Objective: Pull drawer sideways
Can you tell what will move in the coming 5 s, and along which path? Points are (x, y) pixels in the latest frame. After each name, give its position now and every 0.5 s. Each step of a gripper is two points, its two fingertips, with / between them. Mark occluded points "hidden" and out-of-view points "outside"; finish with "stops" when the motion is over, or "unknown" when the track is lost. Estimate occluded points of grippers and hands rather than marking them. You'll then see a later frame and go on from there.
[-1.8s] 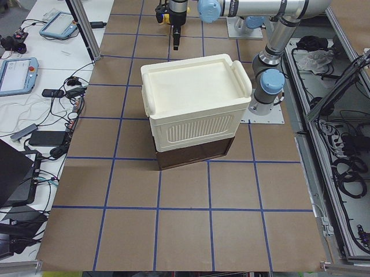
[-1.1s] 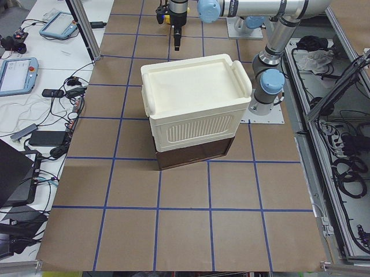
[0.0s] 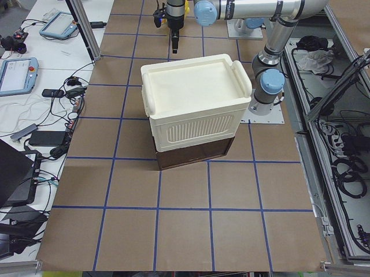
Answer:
black robot gripper: (175, 53)/(175, 49) (173, 57)/(173, 52) (172, 60)/(172, 56) (171, 64)/(170, 59) (169, 70)/(169, 65) (168, 76)/(167, 71) (168, 81)/(167, 76) (169, 84)/(168, 80) (170, 87)/(169, 83) stops

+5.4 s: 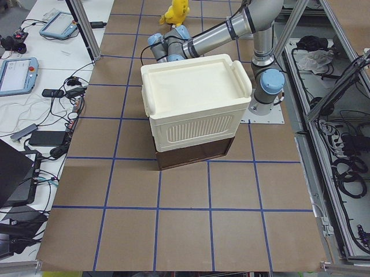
black robot gripper: (171, 91)/(170, 87) (171, 90)/(170, 86) (171, 89)/(170, 86) (171, 89)/(170, 85) (171, 88)/(171, 84) (171, 87)/(171, 84) (171, 86)/(171, 83) (171, 84)/(171, 81) (171, 82)/(171, 79) (171, 80)/(171, 77) (171, 78)/(171, 75)

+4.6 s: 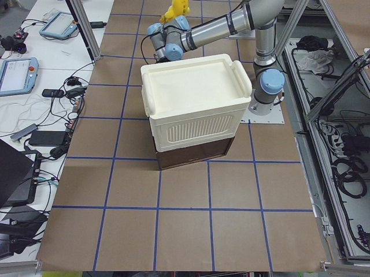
black robot gripper: (171, 80)/(171, 77) (171, 78)/(171, 74) (172, 75)/(171, 72) (172, 73)/(172, 70) (172, 72)/(172, 68) (173, 70)/(172, 67) (173, 69)/(172, 65) (172, 67)/(172, 64) (173, 66)/(173, 62) (173, 61)/(172, 57) (171, 55)/(171, 50)

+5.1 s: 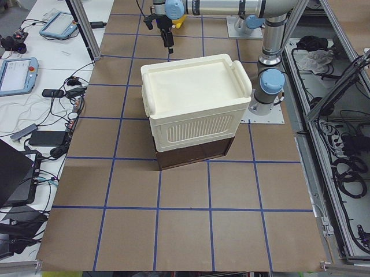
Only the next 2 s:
black robot gripper: (171, 53)/(171, 48) (167, 48)/(167, 43) (165, 44)/(165, 40) (166, 46)/(166, 41) (167, 47)/(167, 42)

